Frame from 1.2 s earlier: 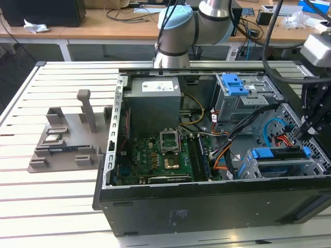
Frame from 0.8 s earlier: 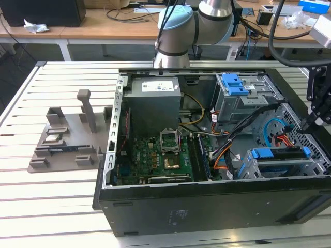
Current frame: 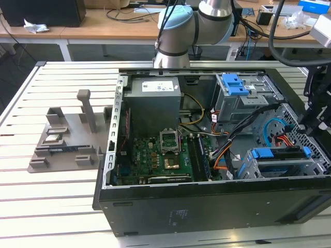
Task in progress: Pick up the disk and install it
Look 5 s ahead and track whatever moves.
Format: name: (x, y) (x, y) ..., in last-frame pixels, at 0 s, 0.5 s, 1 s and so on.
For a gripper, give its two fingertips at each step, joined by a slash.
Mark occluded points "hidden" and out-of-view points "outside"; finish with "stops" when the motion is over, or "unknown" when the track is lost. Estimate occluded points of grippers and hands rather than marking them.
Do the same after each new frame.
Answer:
blue SATA cable: (276, 130) (276, 130) (276, 130) (276, 130) (276, 130) (275, 131) (275, 132) (275, 133) (275, 135) stops
black robot gripper: (299, 122)/(308, 135) (293, 122)/(302, 135) (286, 122)/(295, 134) (283, 122)/(291, 135) (283, 124)/(290, 136) (283, 129)/(287, 134) (284, 132)/(286, 135) (284, 135)/(286, 139) (283, 141)/(286, 144) (283, 145)/(285, 148) (282, 146)/(285, 149)

